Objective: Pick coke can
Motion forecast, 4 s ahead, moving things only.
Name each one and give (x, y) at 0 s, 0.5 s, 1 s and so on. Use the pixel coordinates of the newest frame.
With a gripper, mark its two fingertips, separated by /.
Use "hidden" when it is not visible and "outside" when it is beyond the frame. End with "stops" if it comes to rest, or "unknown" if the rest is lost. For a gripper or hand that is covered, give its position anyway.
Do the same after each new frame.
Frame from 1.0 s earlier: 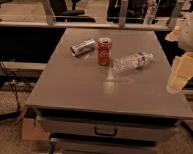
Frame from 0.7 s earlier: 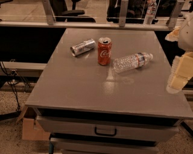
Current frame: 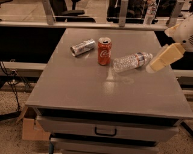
robot gripper: (149, 70)/(166, 32) (137, 65)/(155, 32) (125, 60)/(145, 32) (118, 59)/(140, 33) (111, 57)/(135, 35) (104, 60)/(126, 37) (96, 60)/(119, 38) (95, 53)/(107, 41) (95, 48)/(101, 40)

